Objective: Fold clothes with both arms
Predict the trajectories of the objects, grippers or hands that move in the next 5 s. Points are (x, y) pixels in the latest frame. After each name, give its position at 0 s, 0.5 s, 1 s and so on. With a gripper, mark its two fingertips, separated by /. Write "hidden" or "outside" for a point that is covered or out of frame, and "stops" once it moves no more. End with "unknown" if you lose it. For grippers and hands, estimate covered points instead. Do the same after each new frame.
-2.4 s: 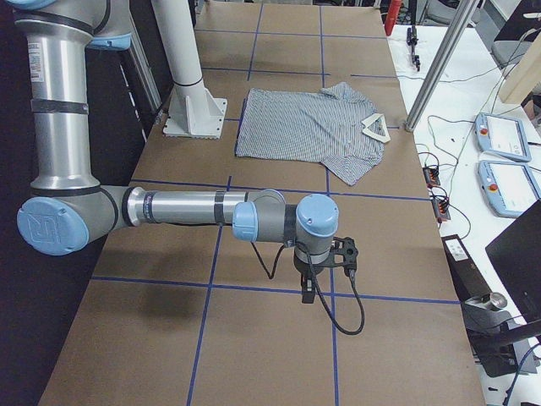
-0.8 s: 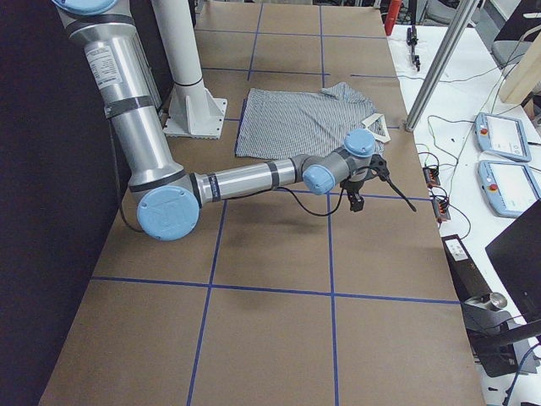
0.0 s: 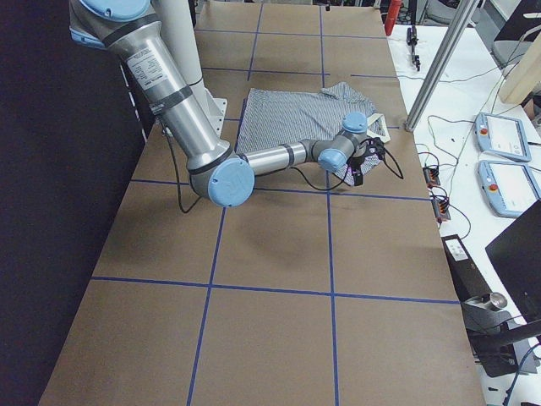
robot's left gripper: (333, 6)/(328, 13) (333, 5)/(329, 12) (333, 6)/(328, 13) (333, 6)/(328, 13) (333, 6)/(328, 13) (333, 6)/(328, 13) (332, 6)/(328, 13) (335, 6)/(330, 13) (339, 26)/(338, 33) (337, 60)/(340, 69) (339, 75)/(343, 84)
robot's right gripper: (351, 167)/(357, 185) (347, 172)/(352, 189) (347, 174)/(352, 190) (349, 181)/(350, 185) (352, 171)/(352, 172) (348, 146)/(348, 146) (350, 134)/(350, 135) (350, 131)/(353, 137) (344, 120)/(346, 136) (337, 136)/(341, 153) (336, 142)/(339, 159)

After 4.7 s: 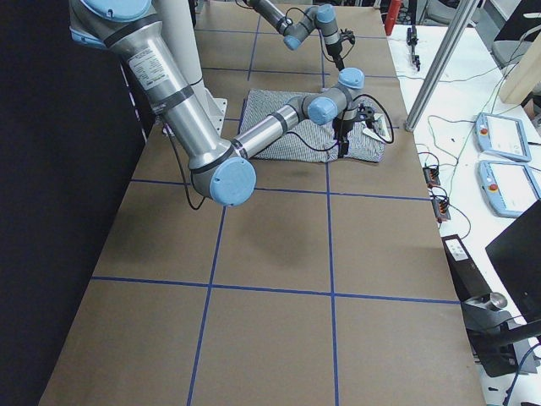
robot's left gripper: (338, 69)/(342, 78) (340, 79)/(344, 88) (342, 82)/(345, 90) (343, 84)/(346, 90) (348, 85)/(348, 85) (353, 88)/(353, 89) (351, 104)/(351, 105) (350, 105)/(354, 109) (333, 88)/(337, 95) (309, 74)/(310, 82) (305, 71)/(305, 79)
robot's right gripper: (336, 140)/(340, 157) (336, 142)/(339, 159) (336, 142)/(339, 158) (336, 142)/(339, 159) (336, 142)/(339, 159) (336, 143)/(339, 160) (336, 142)/(339, 159) (335, 142)/(339, 159) (317, 134)/(317, 151) (276, 127)/(272, 144) (252, 138)/(247, 153)

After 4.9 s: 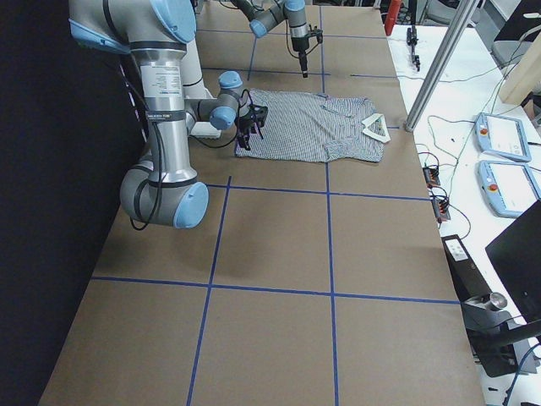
robot's left gripper: (305, 71)/(306, 79) (304, 71)/(305, 79) (304, 71)/(305, 79) (304, 72)/(305, 79) (304, 71)/(305, 79) (304, 71)/(305, 79) (300, 72)/(301, 80) (270, 76)/(273, 84) (251, 85)/(255, 95) stops
robot's right gripper: (254, 134)/(249, 150) (249, 143)/(243, 158) (244, 144)/(239, 158) (242, 148)/(238, 160) (241, 151)/(239, 160) (241, 153)/(240, 154) (241, 148)/(241, 149) (244, 146)/(243, 147) stops

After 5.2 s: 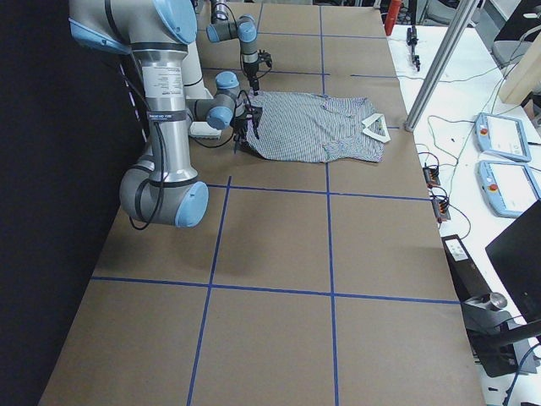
striped polo shirt: (310, 127) (310, 127) (310, 126) (306, 125) (298, 124) (290, 122) (300, 123) (309, 124) (316, 124) (321, 124) (322, 124)
robot's left gripper: (252, 88)/(256, 96) (252, 90)/(255, 96) (253, 93)/(253, 93) (251, 87)/(251, 87) (236, 75)/(236, 76) (231, 72)/(231, 72) (257, 69)/(257, 69) (285, 71)/(285, 71) (316, 71)/(316, 72) (329, 80)/(330, 80) (334, 83)/(334, 83)
robot's right gripper: (245, 143)/(245, 144) (246, 144)/(245, 144) (246, 144)/(245, 144) (243, 140)/(243, 141) (226, 131)/(225, 131) (226, 128)/(226, 128) (267, 124)/(267, 125) (304, 126)/(304, 127) (331, 129)/(331, 129) (349, 139)/(349, 140) (355, 145)/(355, 145)

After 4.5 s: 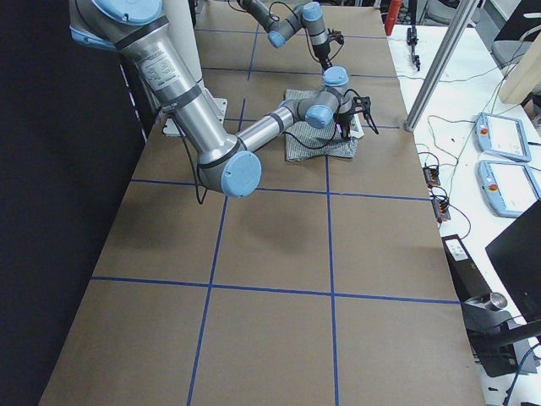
striped polo shirt: (321, 124) (322, 124) (322, 124) (323, 124) (323, 125) (323, 125) (323, 125) (323, 125) (321, 126) (320, 128) (298, 136)
robot's left gripper: (329, 79)/(329, 79) (333, 82)/(333, 83) (339, 85)/(339, 86) (340, 86)/(341, 86) (338, 82)/(342, 88) (336, 80)/(342, 86) stops
robot's right gripper: (348, 138)/(348, 139) (354, 145)/(354, 145) (355, 145)/(355, 145) (355, 143)/(355, 144) (352, 134)/(352, 149) (330, 135)/(328, 153) (306, 143)/(303, 160) (295, 148)/(293, 164) (294, 152)/(293, 159) (291, 155)/(291, 156) (253, 158)/(253, 159)

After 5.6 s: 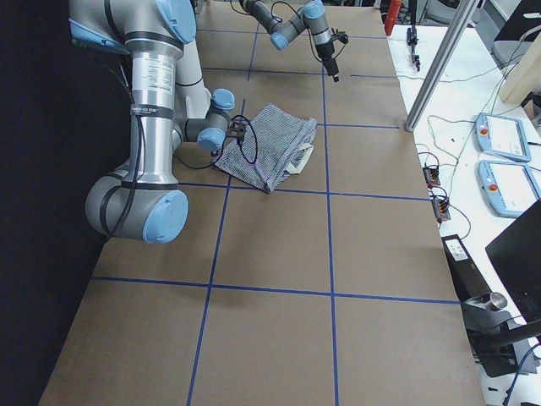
striped polo shirt: (267, 147) (267, 147) (267, 147) (267, 147) (267, 147) (267, 147) (271, 143) (276, 138) (283, 133) (297, 126) (308, 122)
robot's left gripper: (331, 77)/(336, 83) (299, 86)/(306, 92) (272, 99)/(280, 107) (269, 100)/(278, 108) (265, 102)/(273, 110) (266, 105)/(271, 110) (269, 107)/(269, 108) (281, 101)/(281, 101) (306, 91)/(306, 92) (337, 95)/(337, 95) (355, 102)/(355, 102)
robot's right gripper: (216, 151)/(215, 156) (240, 129)/(236, 147) (259, 118)/(256, 138) stops

